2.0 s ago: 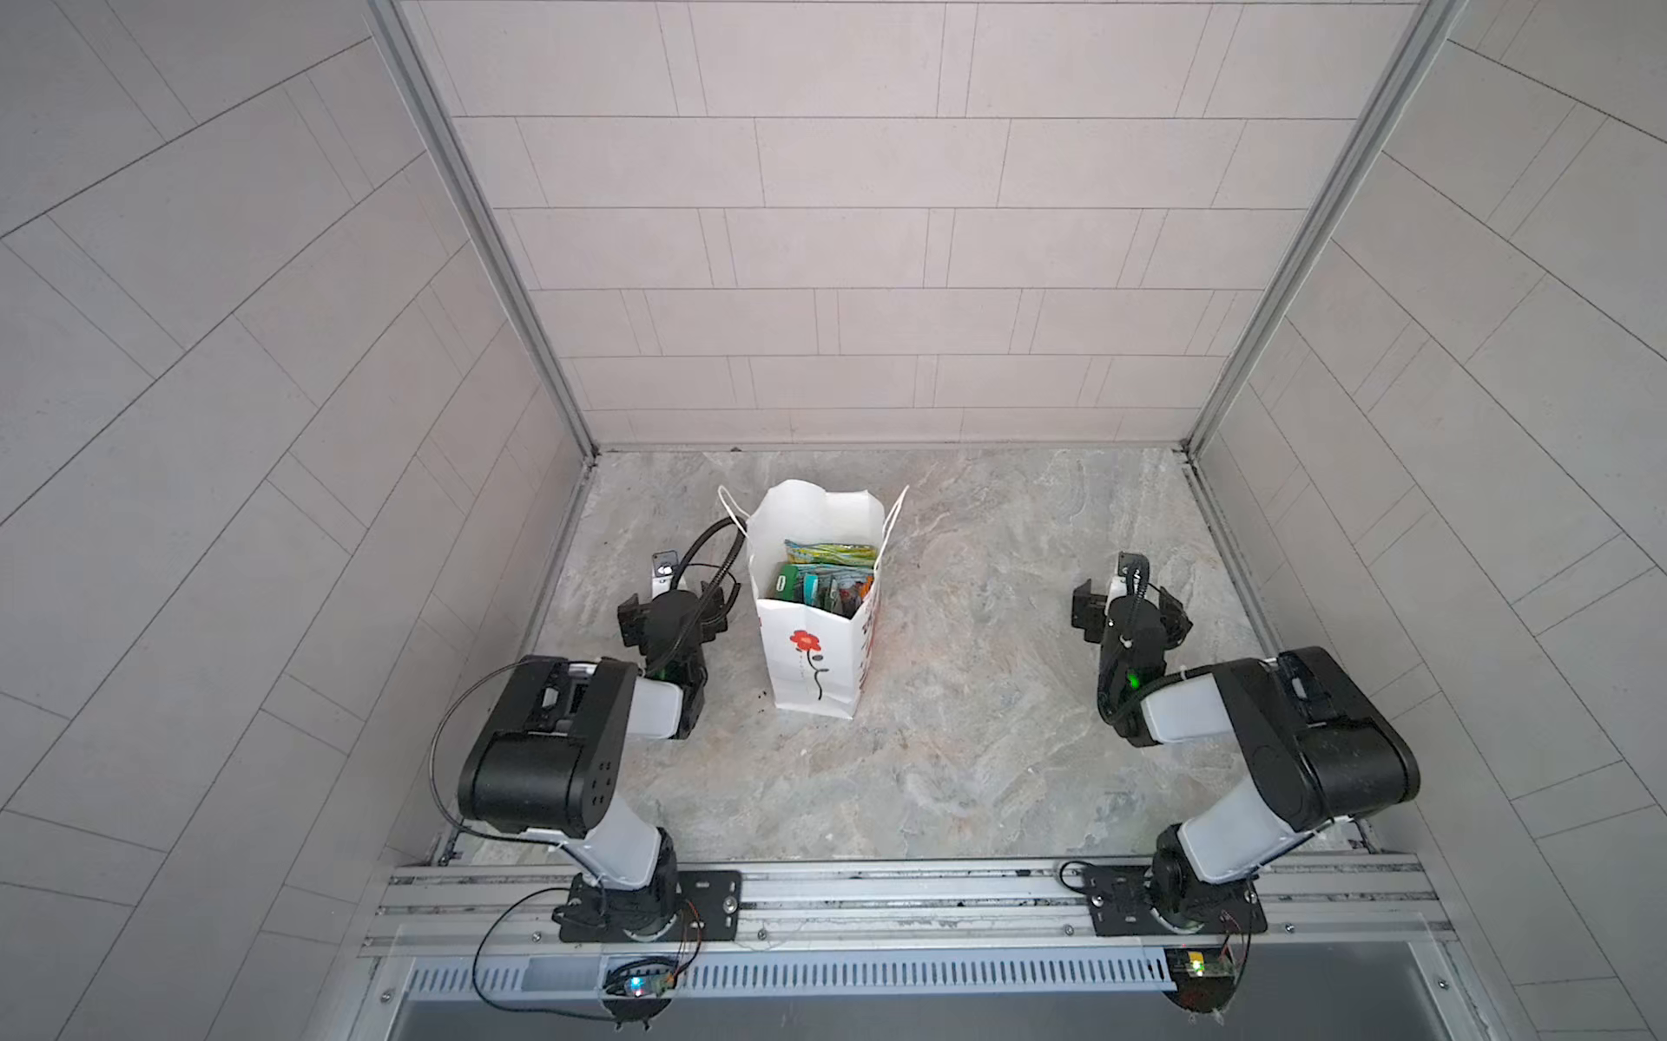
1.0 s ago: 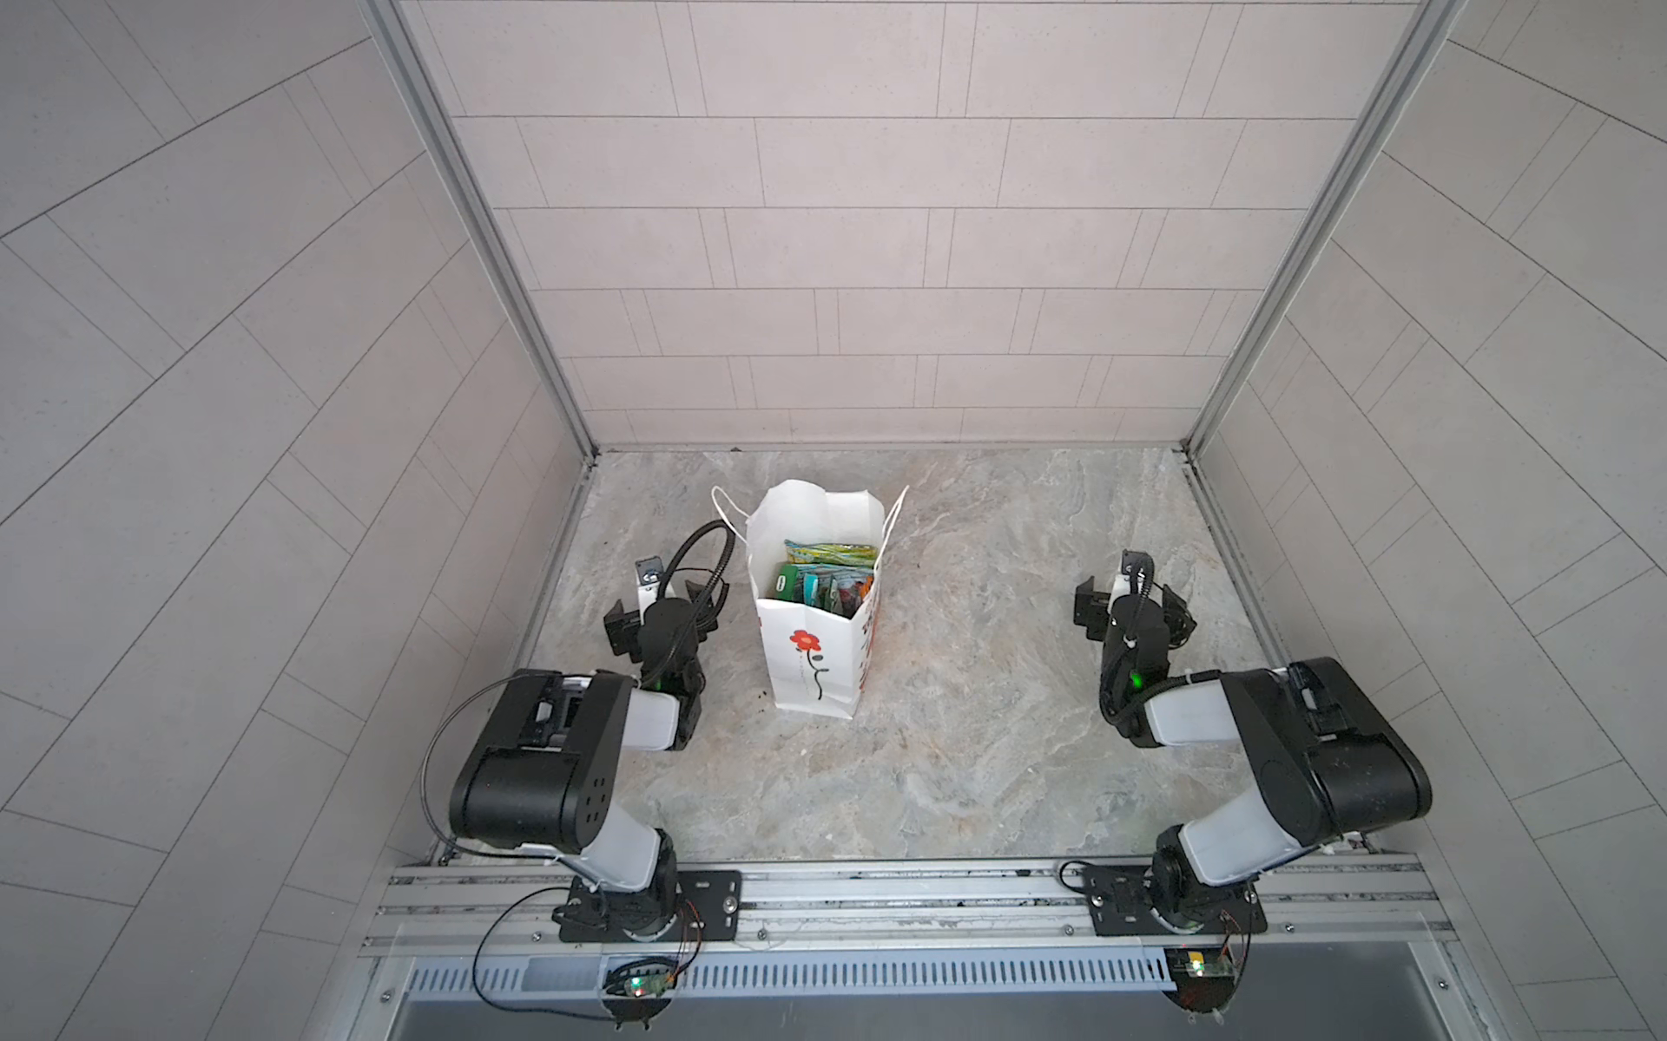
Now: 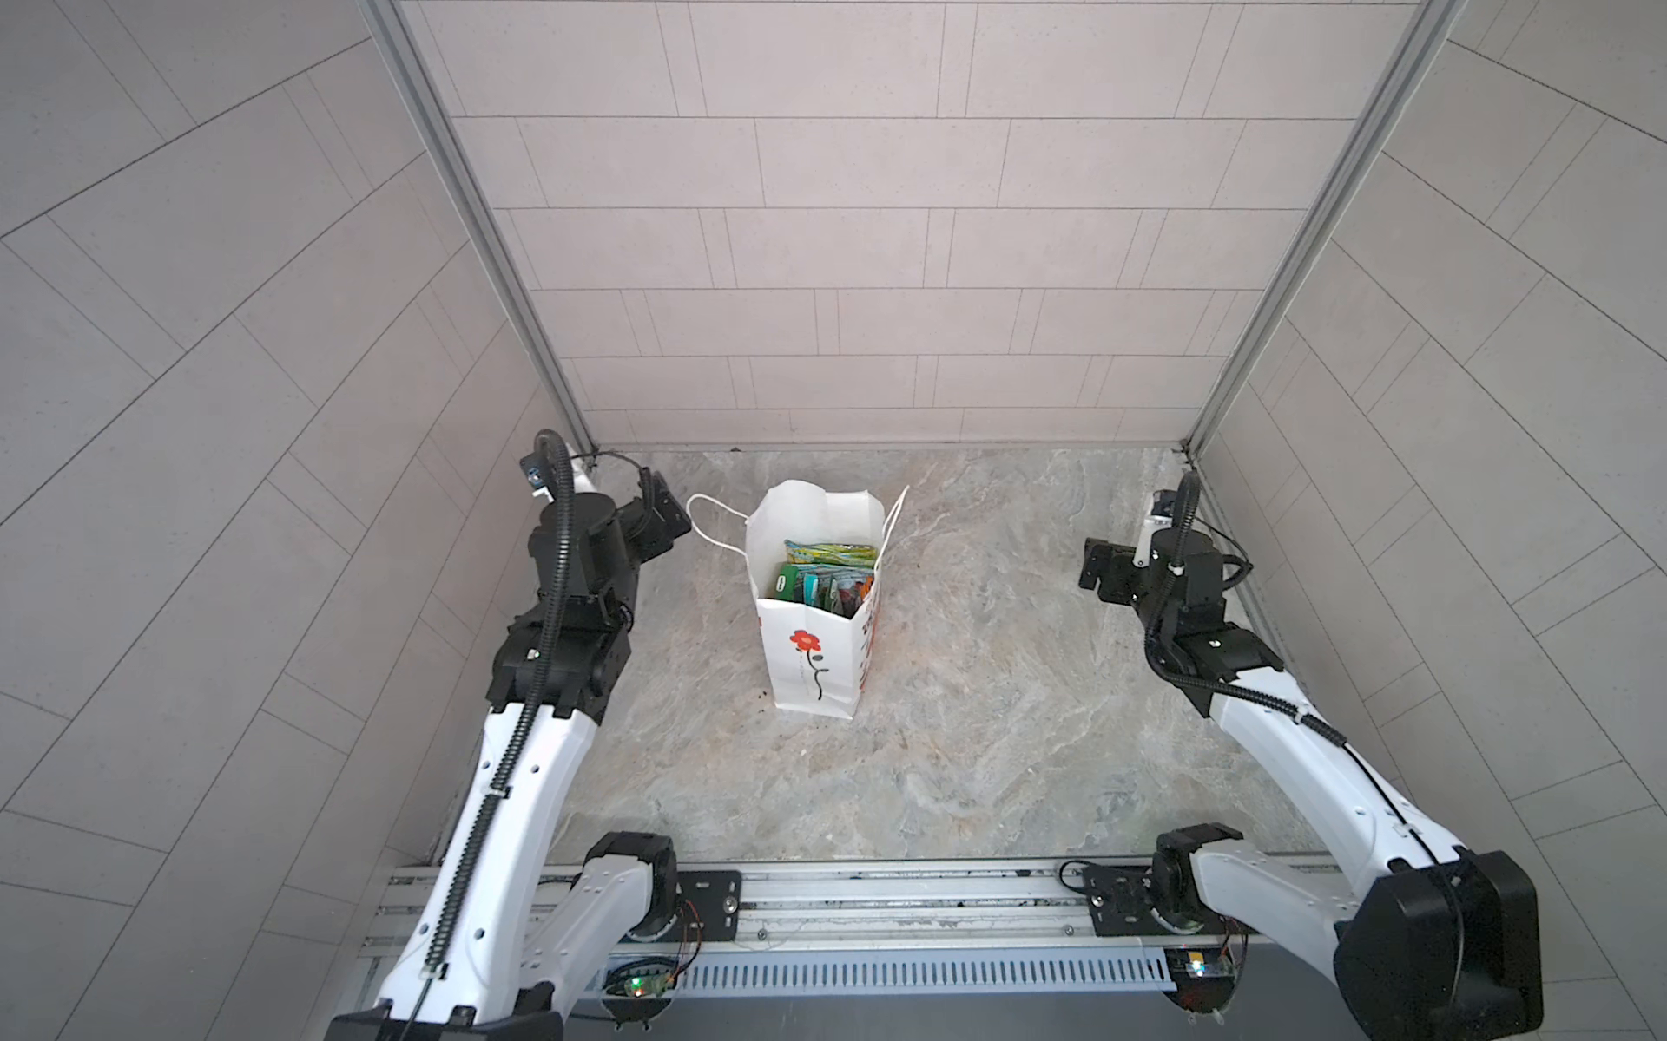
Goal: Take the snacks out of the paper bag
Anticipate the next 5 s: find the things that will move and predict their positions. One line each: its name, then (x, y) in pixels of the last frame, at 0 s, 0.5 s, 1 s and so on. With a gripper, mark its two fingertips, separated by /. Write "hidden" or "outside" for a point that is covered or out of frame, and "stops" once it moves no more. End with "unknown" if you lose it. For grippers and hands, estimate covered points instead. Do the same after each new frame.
white paper bag: (818, 599) (818, 599) (818, 599) (819, 598) (826, 597) (825, 570) (820, 526) (805, 505) (826, 560) (831, 573) (831, 573)
teal candy packet: (828, 578) (828, 578) (828, 578) (829, 578) (832, 578) (836, 555) (841, 518) (826, 500) (847, 536) stops
yellow-green candy packet: (831, 560) (831, 560) (831, 560) (831, 560) (835, 560) (843, 540) (854, 507) (839, 489) (860, 526) (865, 539) (865, 539)
green candy packet: (789, 586) (789, 586) (789, 586) (790, 585) (795, 582) (799, 558) (802, 520) (787, 494) (823, 539) (828, 552) (828, 552)
orange candy packet: (849, 599) (849, 599) (849, 599) (851, 599) (859, 599) hidden hidden (820, 544) (839, 580) stops
left gripper: (649, 476)/(688, 528) (699, 467)/(714, 512) (709, 485)/(714, 507) (722, 490)/(722, 498) (748, 469)/(748, 477) (780, 434)/(780, 442) (818, 390)/(818, 398) (815, 396)/(815, 403) (849, 455)/(847, 463) (860, 471)/(857, 479) (855, 473)/(852, 481)
right gripper: (1081, 580)/(1091, 541) (1075, 588)/(1073, 547) (1072, 590)/(1069, 547) (1054, 601)/(1047, 557) (984, 636)/(967, 598) (923, 644)/(903, 606) (867, 632)/(849, 593) (844, 606)/(831, 567) (956, 622)/(948, 580) (977, 599)/(948, 552) (878, 617)/(900, 584)

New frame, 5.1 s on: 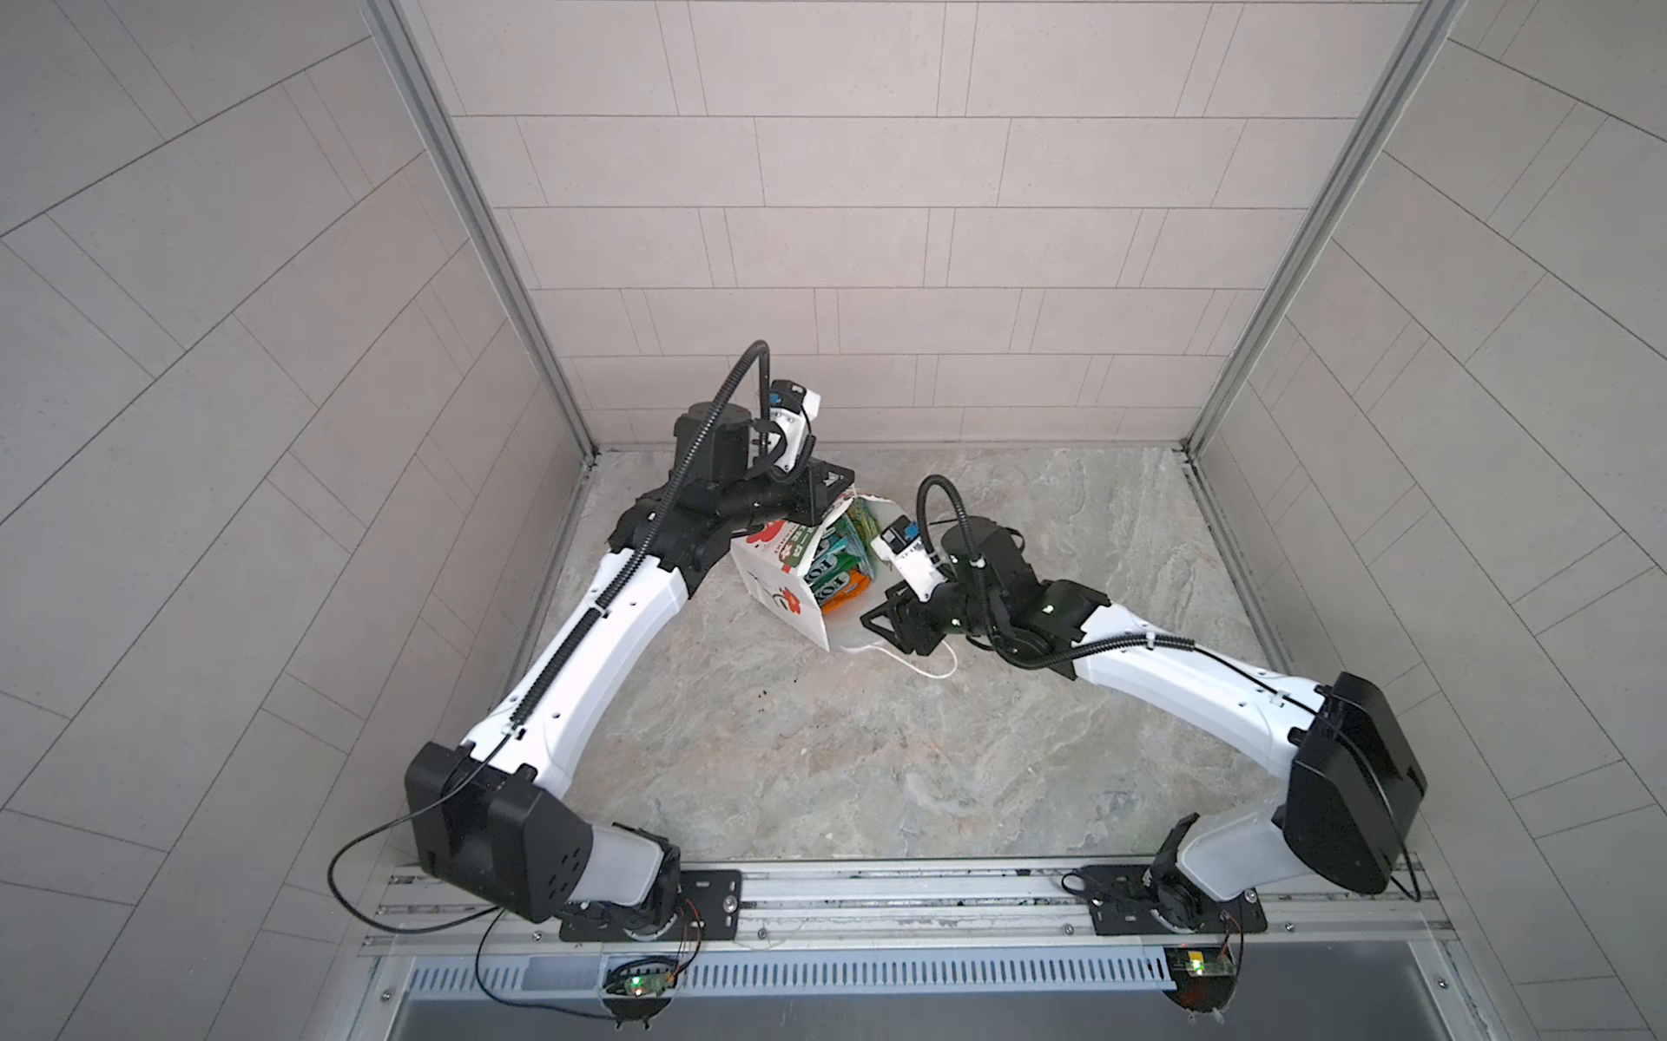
teal candy packet: (852, 547) hidden hidden hidden hidden hidden (856, 549) (871, 551) (890, 556) (938, 551) (990, 541)
right gripper: (865, 619)/(893, 588) (848, 607)/(869, 569) (840, 594)/(859, 558) (835, 579)/(852, 550) (835, 562)/(846, 547) (844, 557)/(849, 552) (868, 568)/(873, 562) (888, 569)/(893, 564) (920, 570)/(924, 563) (972, 564)/(975, 556) (1016, 552)/(1018, 544)

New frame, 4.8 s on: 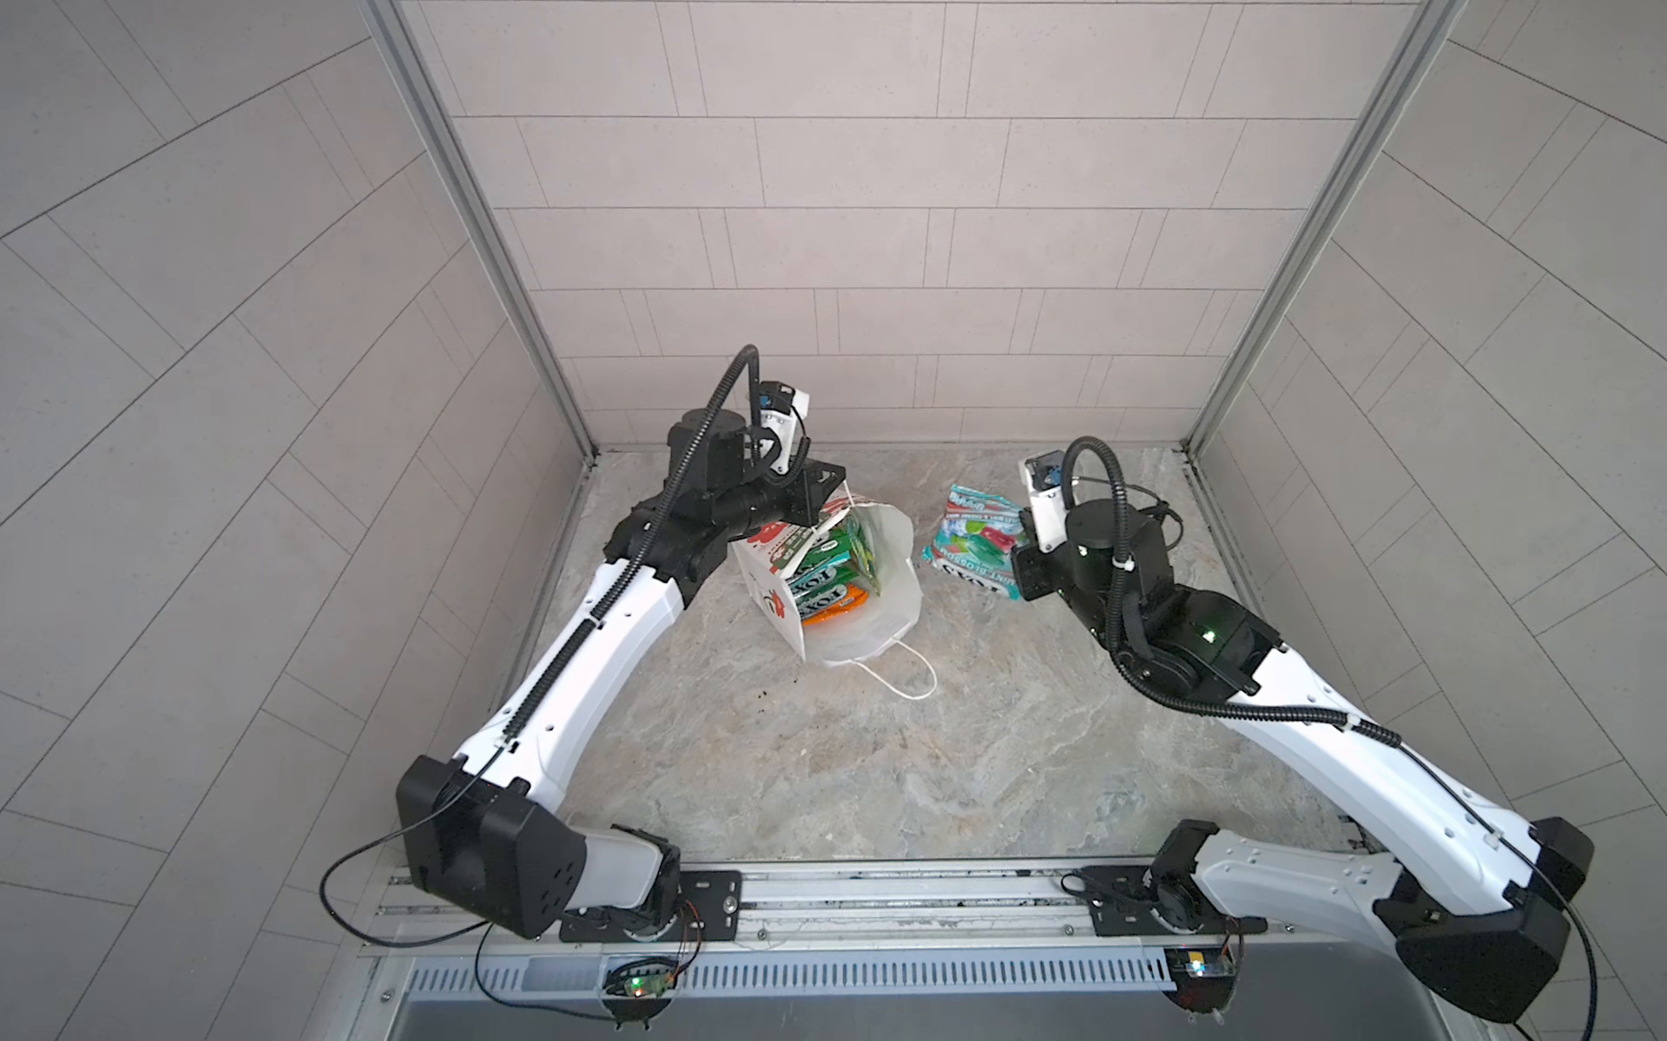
teal candy packet: (977, 541) (1016, 539) (971, 526) (967, 519) (975, 528) stops
right gripper: (1011, 557)/(1013, 549) (1028, 542)/(1028, 534) (984, 522)/(984, 514) (999, 520)/(999, 512) (1008, 529)/(1012, 511) (1026, 528)/(1029, 500) (985, 583)/(956, 541) (865, 601)/(893, 575) (844, 609)/(865, 570) (839, 597)/(857, 560) (831, 581)/(850, 550)

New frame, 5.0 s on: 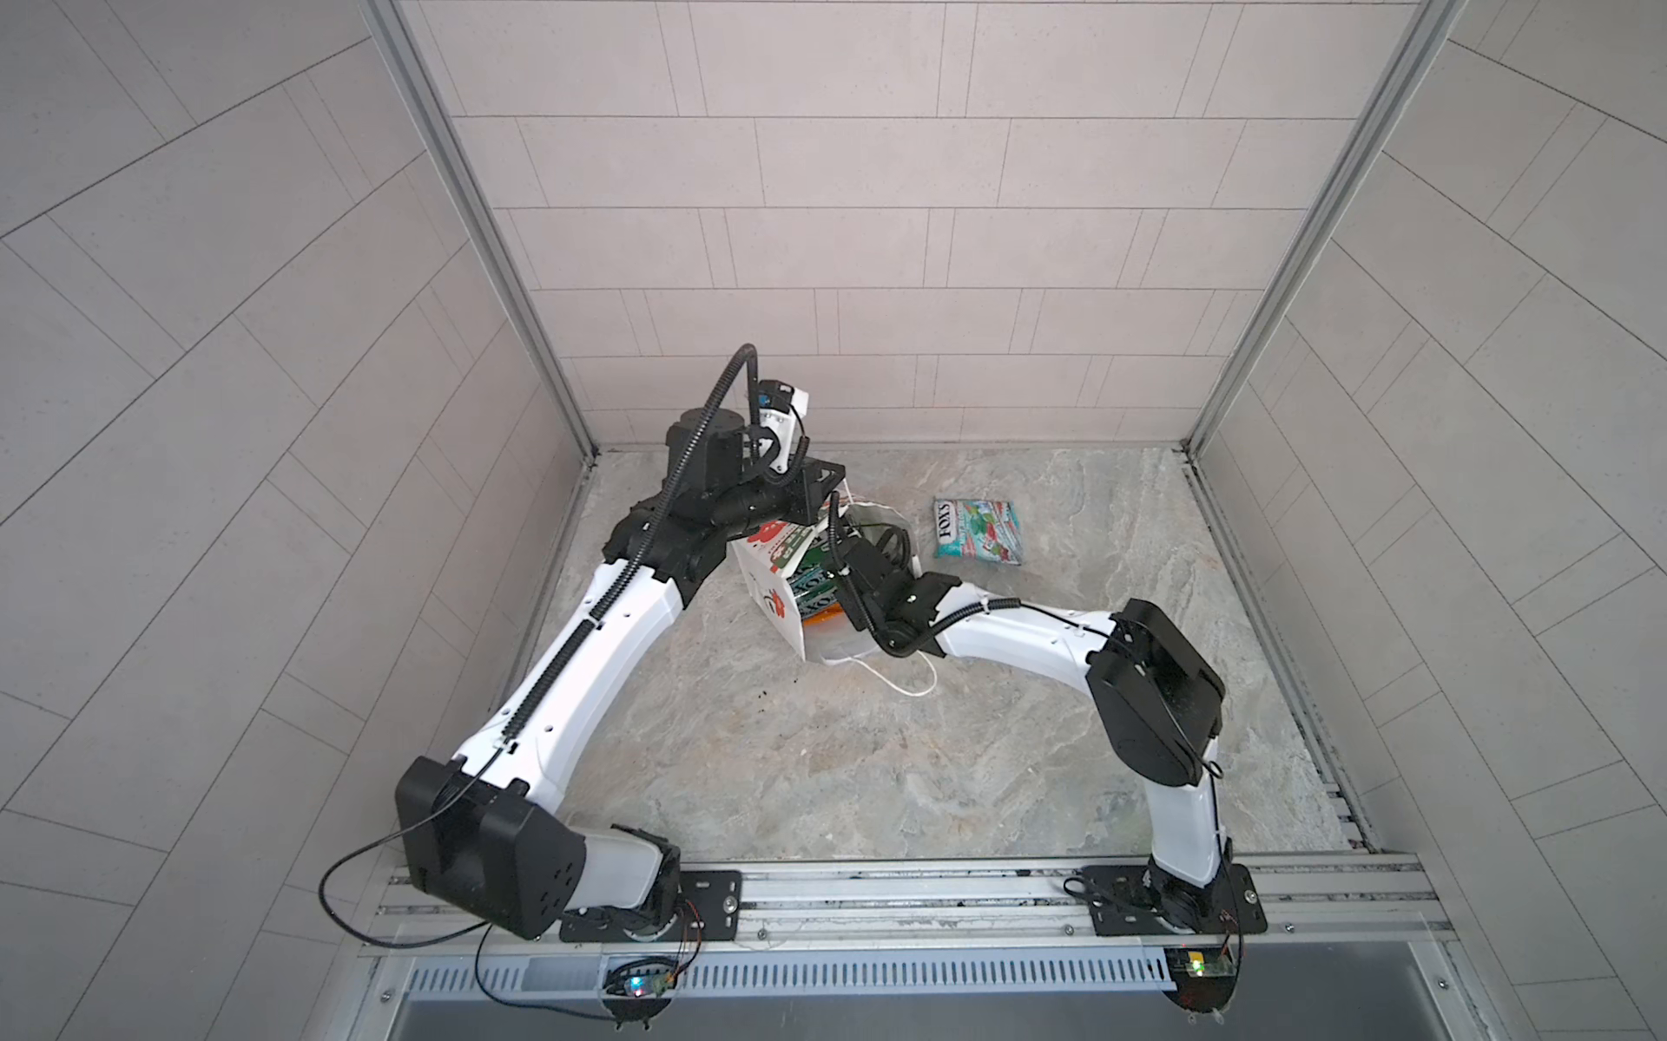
yellow-green candy packet: hidden hidden hidden (852, 552) (864, 553) (882, 558) (917, 544) (981, 514) (1080, 528) (1068, 526) (1055, 526)
right gripper: (831, 580)/(849, 549) (826, 560)/(840, 540) (830, 550)/(835, 542) (852, 565)/(857, 557) (870, 573)/(875, 566) (891, 572)/(894, 564) (927, 549)/(930, 541) (1023, 515)/(1025, 507) (1081, 540)/(1083, 533) (1081, 528)/(1082, 520) (1094, 526)/(1094, 518)

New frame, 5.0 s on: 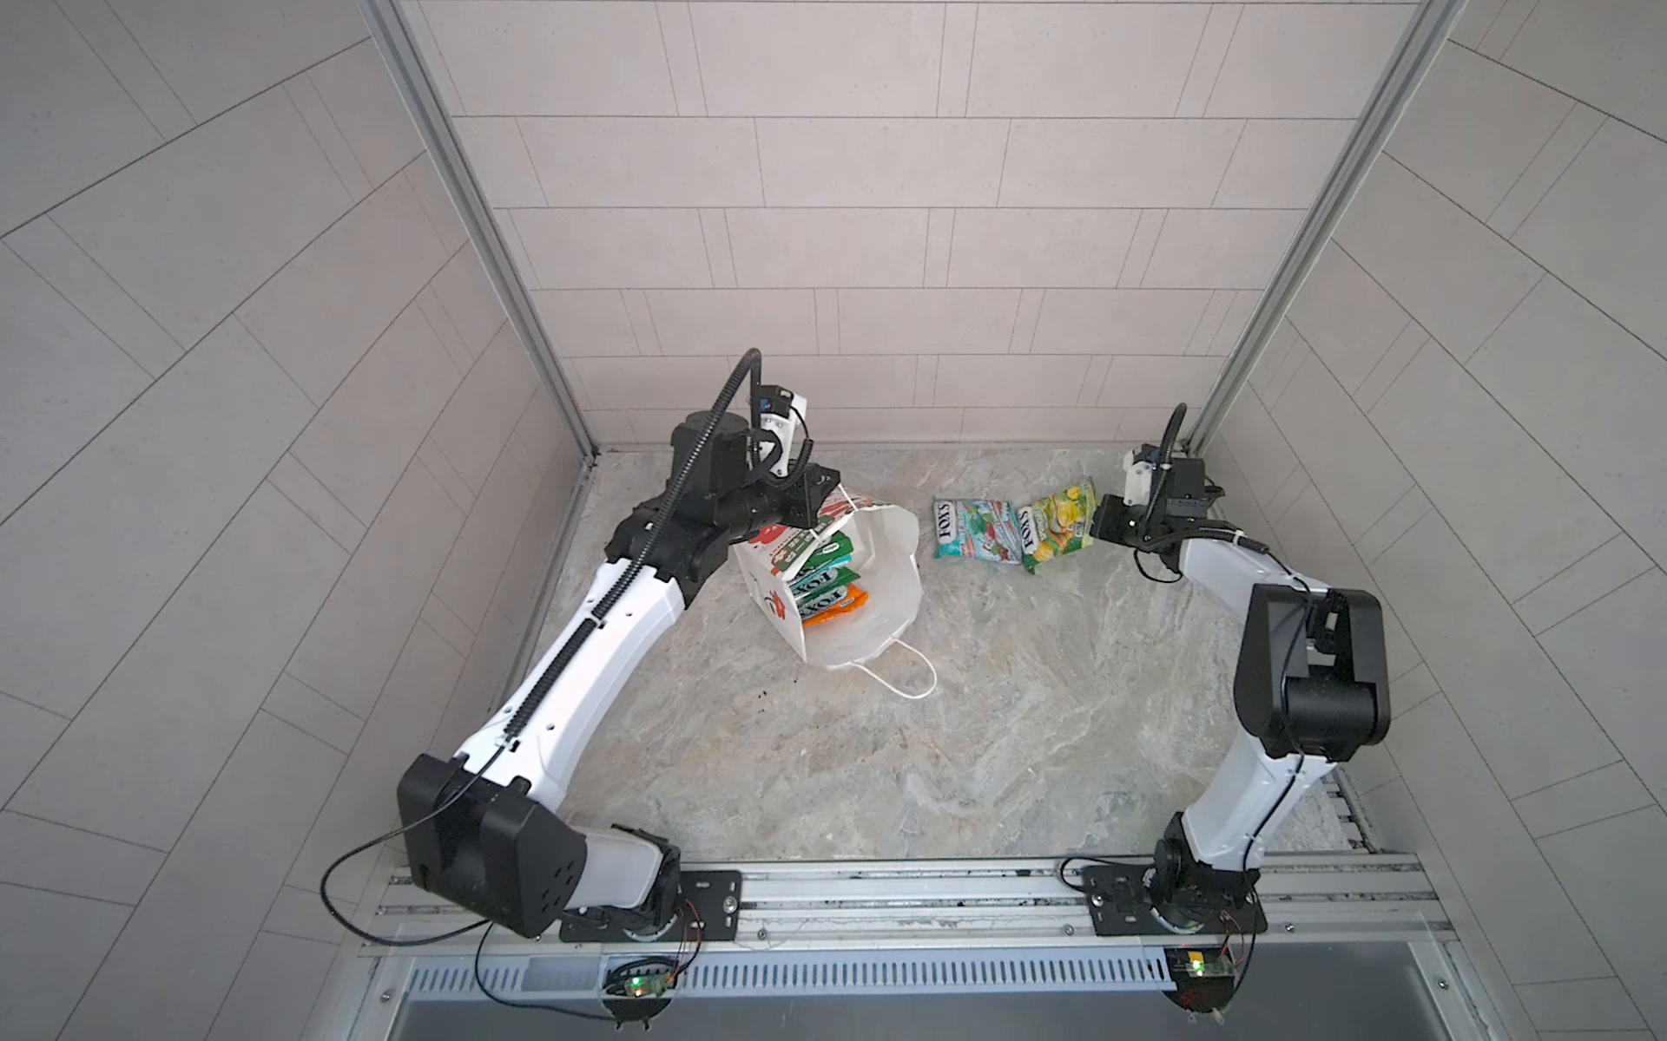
right gripper: (1094, 526)/(1094, 518) (1091, 531)/(1094, 518) (1091, 542)/(1094, 516) (1021, 573)/(998, 538) (899, 597)/(924, 615) (838, 620)/(873, 647) (809, 612)/(840, 638) (797, 598)/(824, 621) (799, 585)/(817, 604) (807, 569)/(816, 581) (814, 566)/(821, 576)

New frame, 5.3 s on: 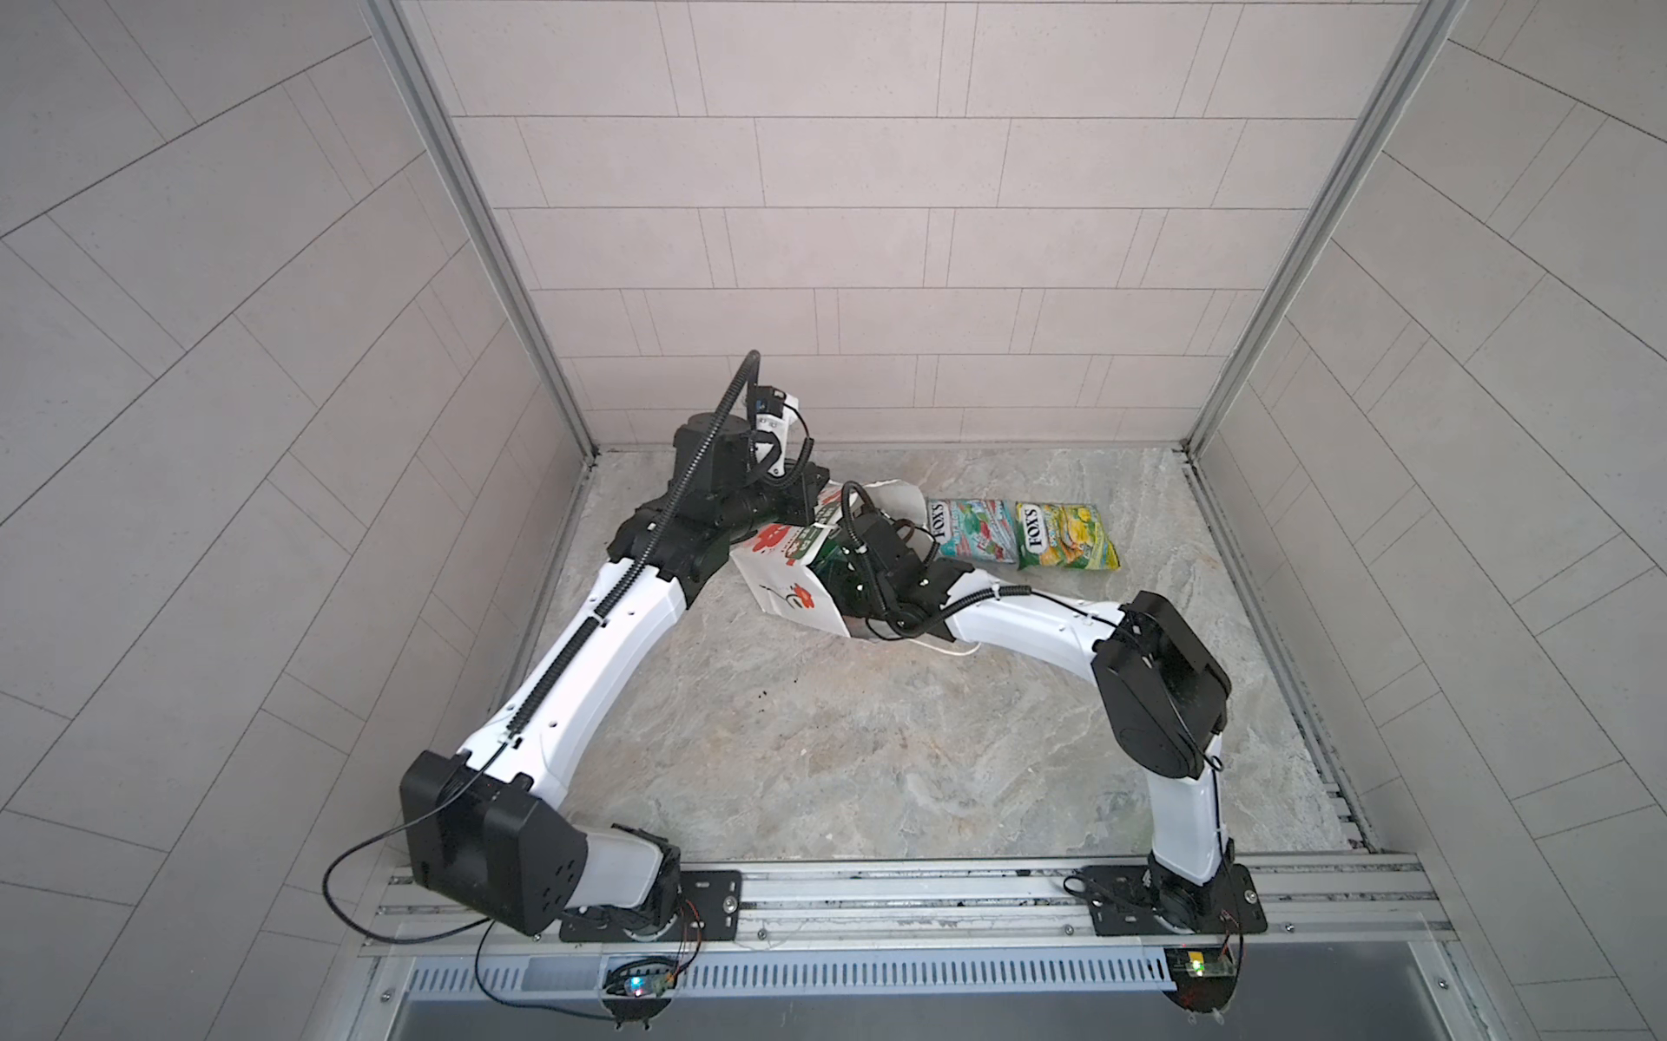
green candy packet: (831, 552) (839, 556) (849, 561) (879, 551) (954, 540) (1032, 556) (991, 603) (967, 611) (975, 610) stops
right gripper: (818, 565)/(823, 573) (836, 567)/(841, 575) (856, 566)/(861, 574) (890, 551)/(894, 559) (965, 537)/(969, 544) (1041, 544)/(1044, 552) (998, 582)/(1001, 590) (975, 600)/(979, 608) (989, 606)/(996, 614) (999, 606)/(1011, 615) (1000, 606)/(1018, 617)

